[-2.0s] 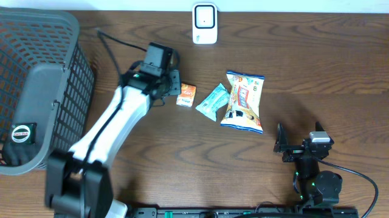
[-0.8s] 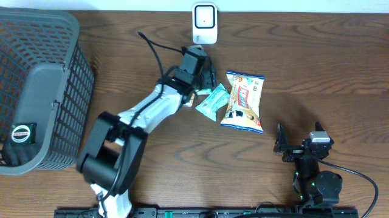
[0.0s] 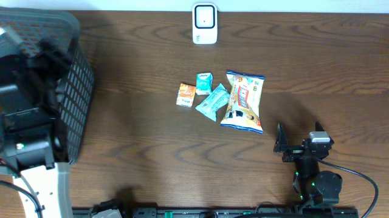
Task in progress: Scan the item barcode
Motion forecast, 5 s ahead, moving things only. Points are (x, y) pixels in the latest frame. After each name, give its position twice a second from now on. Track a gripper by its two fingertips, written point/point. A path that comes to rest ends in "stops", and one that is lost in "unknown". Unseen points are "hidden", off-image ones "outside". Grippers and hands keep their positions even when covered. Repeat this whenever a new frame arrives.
robot's left gripper: (21, 57)/(45, 38) outside/(9, 111) (5, 140)/(15, 111) (15, 144)/(25, 117) (18, 144)/(27, 118) (21, 144)/(29, 120) (24, 141)/(29, 125) outside/(1, 100) (2, 54)/(0, 34) (146, 40)/(159, 31) (158, 62)/(175, 59)

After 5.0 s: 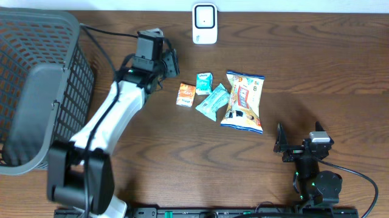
grey plastic basket: (40, 91) (40, 91) (40, 91) (40, 91) (40, 91) (40, 91) (38, 91) (37, 90) (35, 90) (32, 89) (31, 89)
robot's left gripper: (158, 62)/(175, 59) (157, 79)/(176, 77) (153, 71)/(176, 68) (122, 85)/(156, 82) (109, 87)/(112, 87) (89, 89)/(90, 89) (80, 91)/(82, 91) (86, 80)/(87, 80) (69, 80)/(71, 80) (82, 73)/(84, 72) (99, 108)/(122, 96)

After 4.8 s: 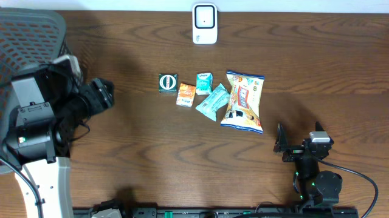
robot's left gripper: (90, 95)/(113, 86) (117, 112)/(141, 103) (129, 114)/(156, 106) stops
robot's right gripper: (281, 124)/(314, 122) (281, 124)/(314, 122) (281, 123)/(314, 122) (284, 119)/(317, 114) (313, 146)/(352, 128) (286, 72)/(332, 47) (251, 63)/(276, 46) (218, 80)/(241, 73) (216, 104)/(245, 98) (226, 107)/(248, 102) (234, 111)/(248, 107)

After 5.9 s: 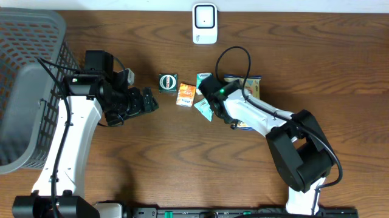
cream snack bag with blue edges: (243, 102) (239, 74) (257, 76) (265, 92) (272, 94) (271, 94) (262, 92) (258, 90) stops
robot's right gripper: (246, 111)/(246, 111) (235, 83)/(235, 83) (259, 84)/(259, 84) (274, 95)/(280, 99) (285, 76)/(309, 87) (274, 97)/(296, 108) (275, 107)/(275, 107) (266, 96)/(278, 106) (254, 102)/(271, 119) (256, 112)/(258, 115) (266, 105)/(266, 105)

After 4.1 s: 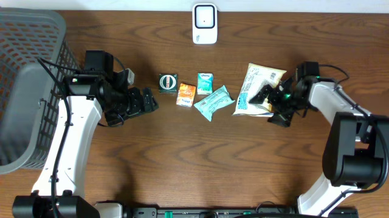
cream snack bag with blue edges: (258, 90) (256, 90) (255, 90) (259, 97) (263, 102) (263, 102) (261, 103) (260, 103) (257, 99) (254, 95) (253, 94)
robot's right gripper: (250, 102)/(267, 119) (262, 115)/(262, 115) (264, 103)/(264, 103) (279, 107)/(283, 109) (288, 91)/(309, 107) (268, 117)/(290, 132) (266, 96)/(282, 113) (260, 103)/(272, 124) (265, 116)/(266, 119) (277, 94)/(277, 94) (266, 105)/(271, 106)

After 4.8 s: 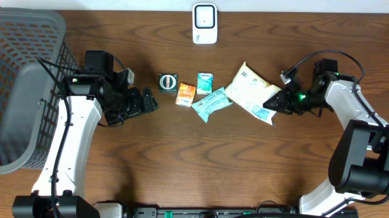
cream snack bag with blue edges: (252, 93) (255, 95) (258, 96) (256, 93) (252, 88) (248, 77) (245, 71) (249, 82) (254, 96) (259, 103) (260, 108)
robot's right gripper: (265, 105)/(265, 105) (272, 98)/(291, 108) (276, 97)/(295, 112) (261, 90)/(278, 104) (260, 99)/(260, 99) (260, 83)/(260, 83) (261, 73)/(261, 73) (257, 75)/(257, 75) (253, 75)/(253, 75) (257, 78)/(258, 78) (272, 62)/(285, 72)

